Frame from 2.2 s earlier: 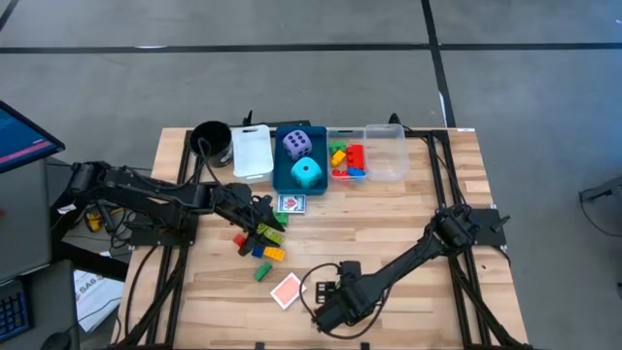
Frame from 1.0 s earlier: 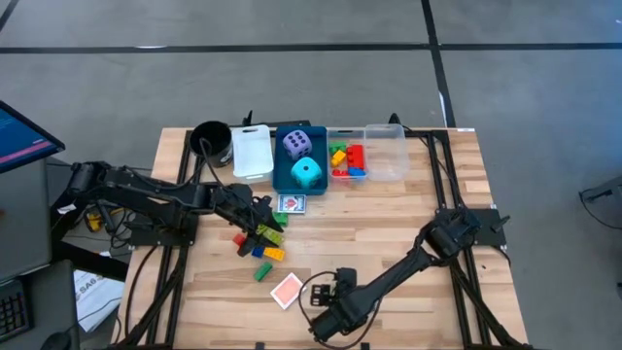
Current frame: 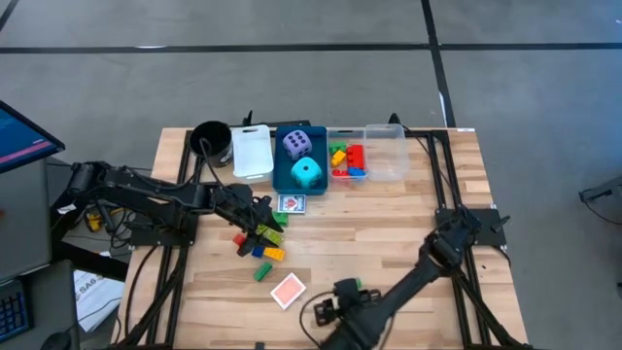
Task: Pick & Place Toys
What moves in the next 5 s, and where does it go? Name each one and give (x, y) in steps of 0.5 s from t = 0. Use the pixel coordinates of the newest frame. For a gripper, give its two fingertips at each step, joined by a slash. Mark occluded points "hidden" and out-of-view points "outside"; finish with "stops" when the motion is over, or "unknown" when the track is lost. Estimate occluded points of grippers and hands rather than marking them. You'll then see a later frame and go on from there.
robot's left gripper: (283, 233)/(278, 247) (292, 229)/(286, 243) (294, 226)/(289, 240) (295, 225)/(289, 239) (298, 213)/(294, 227) (296, 205)/(295, 219) (301, 209)/(301, 222) stops
robot's right gripper: (331, 297)/(351, 293) (356, 307)/(370, 293) (369, 297)/(379, 278) (372, 277)/(376, 258) (385, 284)/(382, 266) (390, 290)/(385, 272) (387, 285)/(381, 267) (379, 288)/(373, 271) (363, 297)/(357, 280) (348, 293)/(343, 276) (345, 300)/(338, 283)

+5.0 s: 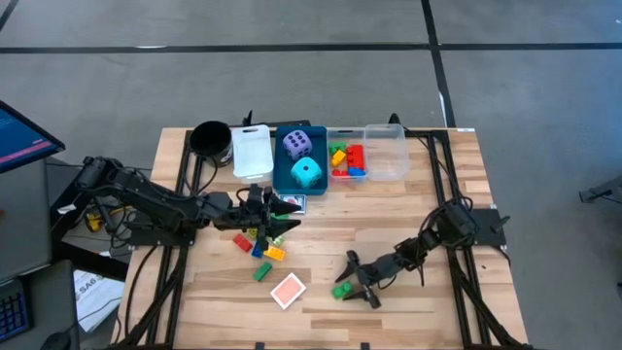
green toy brick: (342, 290) (339, 284) (335, 256) (339, 203) (350, 171) hidden (323, 215) stops
robot's left gripper: (301, 209)/(301, 221) (301, 209)/(301, 221) (301, 213)/(302, 226) (300, 215)/(301, 228) (297, 226)/(298, 239) (296, 229)/(297, 242) (296, 229)/(297, 243) (296, 238)/(295, 252) (299, 229)/(298, 244) (301, 225)/(299, 240) (301, 216)/(300, 231)
robot's right gripper: (345, 300)/(338, 283) (339, 294)/(335, 286) (323, 265)/(323, 258) (331, 199)/(337, 194) (344, 165)/(353, 162) (338, 168)/(351, 162) (328, 213)/(336, 199) (330, 222)/(334, 207) (338, 227)/(338, 212) (338, 222)/(337, 208) (327, 224)/(323, 210)

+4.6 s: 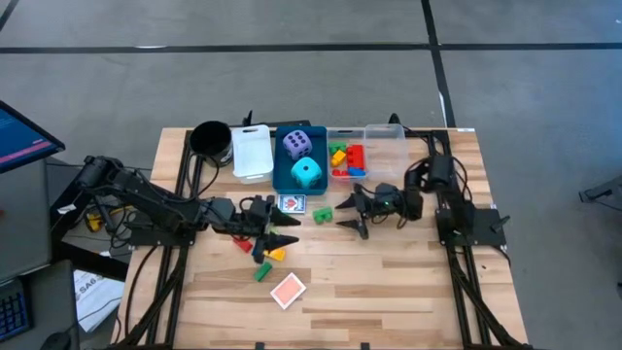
green toy brick: (323, 215) (322, 217) (322, 218) (322, 223) (326, 212) (342, 171) (340, 161) stops
robot's left gripper: (301, 224)/(299, 238) (300, 215)/(301, 229) (300, 211)/(301, 225) (300, 212)/(301, 226) (300, 215)/(301, 229) stops
robot's right gripper: (336, 222)/(335, 208) (325, 224)/(320, 211) (320, 229)/(315, 217) (317, 234)/(314, 225) (310, 225)/(308, 216) (333, 167)/(340, 161) (336, 160)/(350, 152) (324, 190)/(336, 175) (321, 231)/(329, 213) (308, 261)/(312, 241) (289, 277)/(292, 257)

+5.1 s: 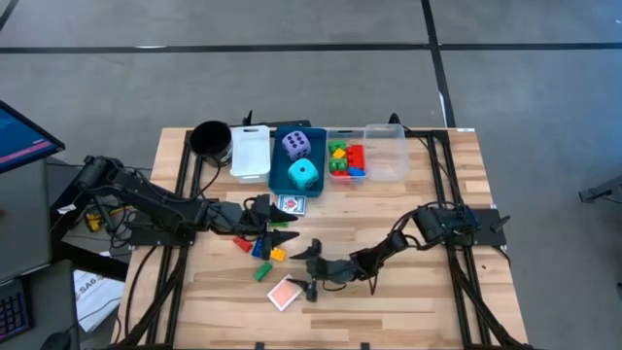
yellow toy brick: (274, 253) (274, 253) (274, 253) (274, 253) (274, 254) (274, 255) (272, 257) (287, 253) (313, 246) (339, 238) (375, 182)
robot's left gripper: (298, 219)/(299, 233) (298, 219)/(299, 233) (298, 219)/(299, 233) (298, 219)/(299, 233) (297, 222)/(299, 236) (297, 225)/(298, 239) (297, 225)/(298, 239) (296, 225)/(297, 239) (281, 217)/(282, 231) (281, 215)/(283, 230) (292, 222)/(295, 237)
robot's right gripper: (286, 277)/(289, 257) (283, 263)/(289, 245) (285, 263)/(290, 245) (282, 267)/(286, 248) (275, 261)/(280, 243) (268, 267)/(273, 250) (268, 265)/(270, 257) (271, 270)/(273, 261) (299, 263)/(302, 255) (330, 238)/(336, 231) (367, 181)/(375, 176)

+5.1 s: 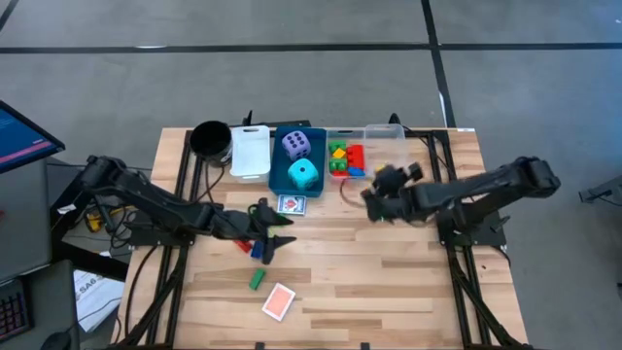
long green toy brick: (267, 216) (267, 216) (267, 216) (267, 216) (267, 216) (267, 216) (270, 218) (275, 221) (283, 225) stops
robot's left gripper: (294, 223)/(297, 238) (301, 209)/(305, 222) (301, 211)/(305, 224) (294, 218)/(296, 233) (261, 211)/(261, 213) (241, 211)/(241, 211) (244, 206)/(244, 206) (253, 209)/(253, 209) (262, 217)/(262, 217) (245, 214)/(245, 214) (244, 218)/(244, 218)
robot's right gripper: (376, 170)/(385, 165) (384, 146)/(392, 141) (383, 143)/(395, 137) (352, 168)/(366, 156) (330, 222)/(344, 209) (312, 235)/(324, 222) (310, 238)/(321, 224) stops

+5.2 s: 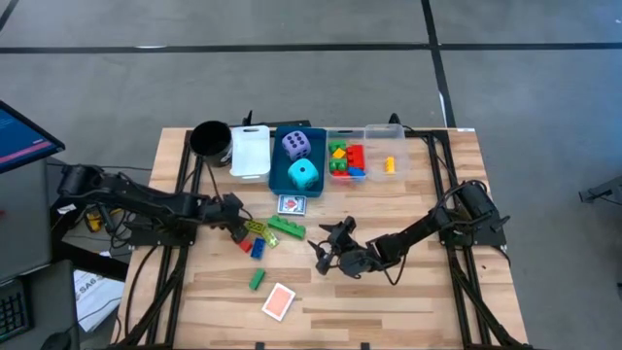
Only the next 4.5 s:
lime green toy brick: (256, 227) (259, 228) (262, 229) (262, 229) (269, 233) (273, 235) stops
pale green toy brick: (270, 237) (275, 241) (276, 242) (276, 242) (282, 246) (287, 250) stops
robot's left gripper: (244, 221)/(244, 221) (250, 221)/(250, 221) (254, 226)/(254, 226) (249, 221)/(249, 221) (258, 227)/(258, 227) (260, 230)/(260, 230) (249, 221)/(249, 221) (236, 221)/(236, 221) (235, 231)/(235, 231) (242, 241)/(242, 241)

